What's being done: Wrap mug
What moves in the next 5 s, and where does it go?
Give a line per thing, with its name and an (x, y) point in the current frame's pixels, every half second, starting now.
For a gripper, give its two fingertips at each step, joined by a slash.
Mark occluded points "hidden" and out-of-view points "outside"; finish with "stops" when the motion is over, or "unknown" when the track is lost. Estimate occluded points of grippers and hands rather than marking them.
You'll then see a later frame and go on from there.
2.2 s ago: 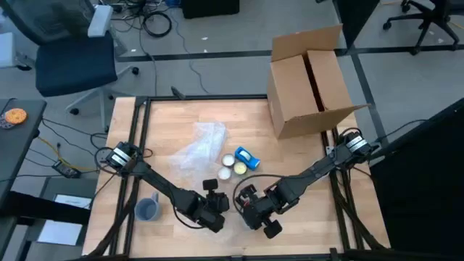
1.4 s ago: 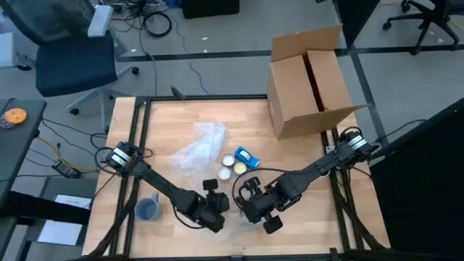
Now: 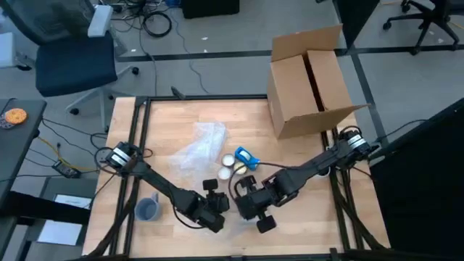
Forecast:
clear bubble wrap sheet: (221, 215) (221, 215) (222, 214) (223, 213) (223, 211) (221, 207) stops
left gripper: (224, 201)/(225, 203) (224, 201)/(225, 203) (225, 201)/(225, 203) (225, 202)/(226, 204) (225, 202)/(226, 204) (221, 196)/(222, 198) (218, 190)/(219, 192) (213, 186)/(215, 188) stops

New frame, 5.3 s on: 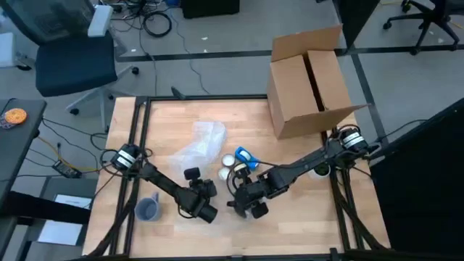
black mug with red interior: (243, 205) (240, 200) (238, 198) stops
left gripper: (212, 185)/(213, 187) (212, 185)/(213, 187) (207, 186)/(213, 191) (197, 185)/(207, 191) (184, 207)/(193, 214) (174, 225)/(183, 233) (172, 224)/(183, 232) (163, 221)/(174, 229) (166, 220)/(177, 227) stops
right gripper: (234, 203)/(236, 200) (233, 199)/(235, 196) (231, 198)/(233, 195) (231, 199)/(233, 194) (230, 210)/(230, 199) (231, 223)/(228, 207) (232, 232)/(229, 217) stops

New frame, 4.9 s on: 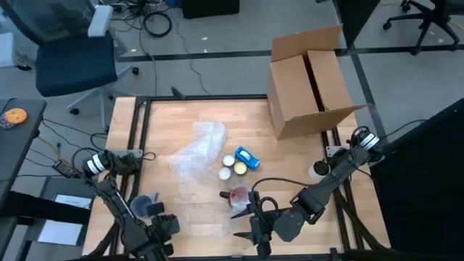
clear bubble wrap sheet: (214, 208) (214, 208) (215, 208) (217, 207) (220, 206) (225, 203) (229, 201) (230, 198) (230, 198) (229, 200) (229, 203)
left gripper: (166, 218)/(176, 225) (174, 218)/(184, 224) (188, 215)/(196, 220) (202, 212)/(208, 215) (215, 208)/(220, 210) (223, 201)/(227, 203) (230, 196)/(233, 198) (233, 200)/(235, 203) (228, 208)/(230, 214) (220, 207)/(222, 215) (216, 199)/(217, 207)
right gripper: (233, 234)/(231, 218) (233, 234)/(231, 218) (233, 232)/(231, 217) (234, 229)/(232, 215) (234, 227)/(233, 213) (233, 225)/(232, 211) (233, 220)/(233, 207) (236, 211)/(238, 202) (236, 209)/(238, 202) (237, 209)/(238, 204) (238, 211)/(239, 207)

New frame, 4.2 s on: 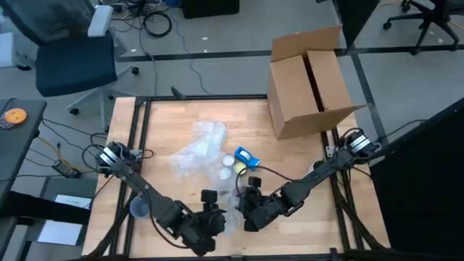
clear bubble wrap sheet: (230, 199) (229, 201) (229, 204) (228, 206) stops
left gripper: (223, 211)/(225, 219) (218, 204)/(220, 212) (214, 196)/(215, 204) (211, 195)/(212, 203) (210, 198)/(211, 204) (211, 203)/(212, 208) (211, 209)/(213, 213) (200, 207)/(202, 214) (185, 202)/(187, 210) (176, 199)/(177, 205) (177, 199)/(177, 205)
right gripper: (236, 208)/(238, 202) (237, 210)/(239, 205) (239, 212)/(240, 209) (240, 217)/(241, 214) (241, 222)/(243, 219) (246, 219)/(247, 216) (251, 214)/(252, 211) stops

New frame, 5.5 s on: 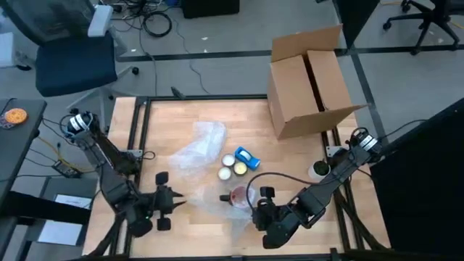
clear bubble wrap sheet: (225, 208) (227, 208) (231, 208) (233, 208) (235, 209) (235, 209) (234, 210) (234, 211) (233, 212) (231, 216) (229, 218)
left gripper: (184, 196)/(186, 202) (191, 194)/(190, 199) (202, 192)/(201, 195) (217, 195)/(217, 196) (233, 200)/(233, 202) (239, 204)/(239, 205) (239, 204)/(239, 206) (239, 204)/(239, 206) (239, 204)/(239, 206) (237, 208)/(237, 210) (228, 212)/(227, 213)
right gripper: (252, 213)/(252, 210) (252, 213)/(252, 210) (252, 213)/(252, 210) (251, 213)/(252, 210) (250, 213)/(251, 210) (248, 213)/(250, 210) (244, 210)/(244, 205) (238, 208)/(238, 199) (233, 205)/(231, 194) (229, 205)/(227, 195) (229, 199)/(228, 195)

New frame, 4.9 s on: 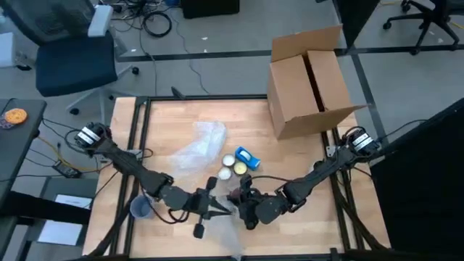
left gripper: (232, 212)/(231, 214) (210, 209)/(210, 210) (213, 209)/(213, 211) (216, 210)/(216, 211) (219, 211)/(219, 212) (221, 212)/(221, 213) (222, 212)/(222, 213) (221, 211)/(221, 213) (221, 210)/(221, 212) (219, 209)/(219, 211) (216, 210)/(216, 212)
right gripper: (229, 201)/(227, 196) (231, 194)/(231, 191) (236, 205)/(235, 199) (241, 216)/(239, 208) (241, 218)/(239, 208) (238, 207)/(237, 201) (237, 209)/(237, 204) (238, 215)/(237, 208) (238, 221)/(236, 212) (235, 202)/(234, 197) (239, 190)/(240, 187)

